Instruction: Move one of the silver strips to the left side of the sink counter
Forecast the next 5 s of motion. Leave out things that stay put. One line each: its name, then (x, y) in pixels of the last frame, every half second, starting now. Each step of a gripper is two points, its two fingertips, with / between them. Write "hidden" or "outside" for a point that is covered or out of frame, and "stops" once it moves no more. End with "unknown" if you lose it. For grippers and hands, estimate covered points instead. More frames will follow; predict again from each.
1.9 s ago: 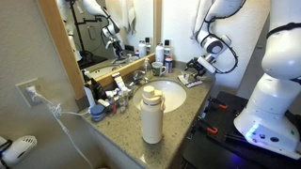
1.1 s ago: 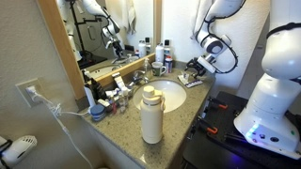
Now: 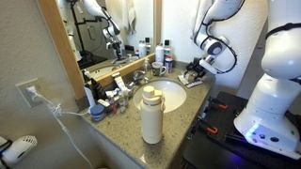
gripper: (195, 80)/(186, 74) (193, 80)/(185, 75) (190, 83)/(183, 78) (189, 84)/(182, 78) (188, 83)/(182, 77) (187, 83)/(181, 77) (186, 83)/(182, 78) (185, 82)/(184, 82) (185, 82)/(185, 82) (186, 82)/(186, 82) (188, 80)/(188, 80)

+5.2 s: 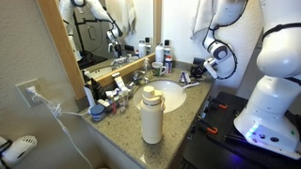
gripper: (188, 79)/(188, 79) (190, 77)/(190, 77) (193, 78)/(189, 74) (195, 79)/(188, 71) (192, 77)/(186, 69) (190, 76)/(186, 70) (191, 76)/(186, 70) (191, 76)/(186, 69) (190, 76)/(186, 69) (190, 76)/(186, 70) (189, 76)/(187, 72)

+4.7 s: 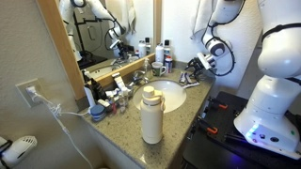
silver blister strip: (187, 77) (189, 78) (190, 78) (189, 78) (189, 77) (188, 74) (182, 68) (177, 67) (172, 73) (168, 80) (162, 83)
gripper: (190, 76)/(186, 70) (188, 74)/(188, 73) (188, 74)/(188, 74) (188, 73)/(188, 73) (188, 71)/(188, 71) (188, 67)/(188, 67) (184, 60)/(184, 59) (178, 59)/(178, 59) (172, 66)/(172, 66) (167, 74)/(167, 74) (163, 78)/(163, 78)

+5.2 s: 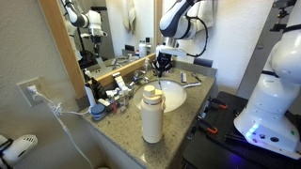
silver blister strip: (160, 84) (158, 84) (157, 84) (154, 84) (146, 88) (142, 93) (138, 102) (135, 108) (136, 109) (132, 110) (129, 111)
gripper: (160, 77)/(159, 77) (158, 75)/(158, 75) (158, 76)/(158, 76) (153, 77)/(153, 77) (146, 77)/(145, 78) (140, 84)/(140, 84) (134, 92)/(133, 92) (129, 99)/(129, 99) (129, 101)/(129, 101) (122, 106)/(122, 106) (121, 110)/(121, 111)

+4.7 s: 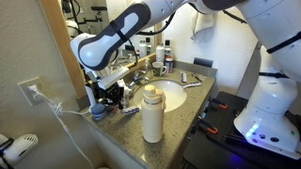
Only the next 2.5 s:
silver blister strip: (131, 110) (128, 112) (126, 114) stops
gripper: (121, 108)/(121, 108) (119, 112)/(119, 112) (118, 112)/(116, 115) (120, 108)/(110, 117) (116, 104)/(104, 115) (111, 96)/(96, 107)

